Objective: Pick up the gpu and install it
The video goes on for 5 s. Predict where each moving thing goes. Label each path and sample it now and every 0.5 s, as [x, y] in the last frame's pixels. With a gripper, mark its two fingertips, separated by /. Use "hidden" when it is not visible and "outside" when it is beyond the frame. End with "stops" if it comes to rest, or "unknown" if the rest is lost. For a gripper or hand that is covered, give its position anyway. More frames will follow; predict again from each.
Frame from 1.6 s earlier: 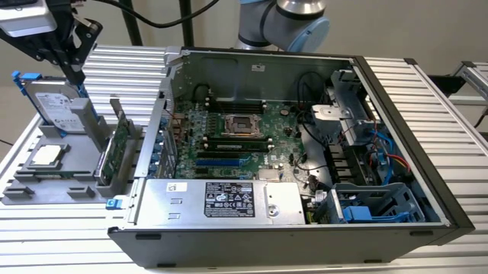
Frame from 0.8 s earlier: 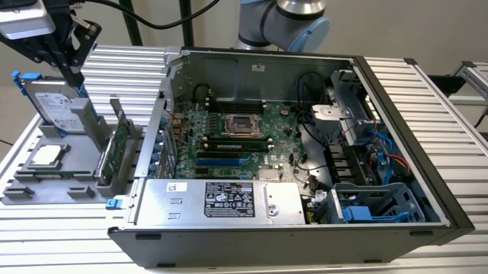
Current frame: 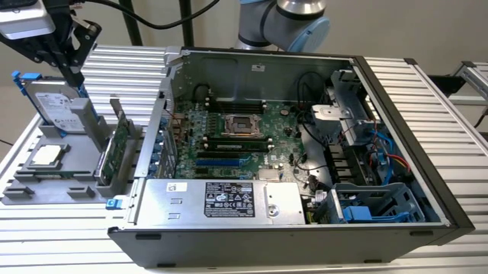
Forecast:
gripper: [79, 85]/[79, 85] [105, 79]/[46, 77] [105, 79]/[46, 77] [105, 79]/[46, 77] [106, 81]/[47, 79] [106, 83]/[48, 81] [107, 84]/[49, 82] [107, 86]/[50, 84] [108, 87]/[51, 85] stops

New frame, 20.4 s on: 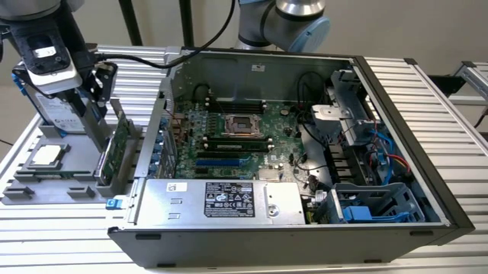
gripper: [118, 110]/[66, 109] [118, 112]/[67, 110] [119, 113]/[67, 111] [119, 114]/[68, 113] [120, 115]/[69, 114] [120, 116]/[70, 115] [121, 117]/[70, 116] [121, 118]/[71, 117] stops

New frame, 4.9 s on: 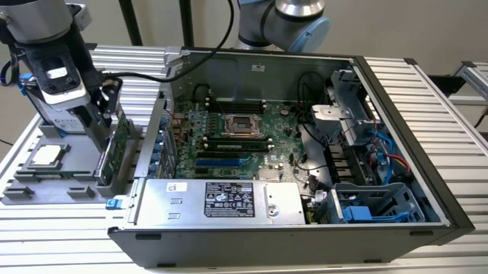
gripper: [122, 121]/[73, 120] [123, 122]/[73, 121] [123, 123]/[74, 122] [123, 124]/[75, 123] [124, 125]/[75, 124] [124, 126]/[76, 125] [125, 127]/[76, 126] stops

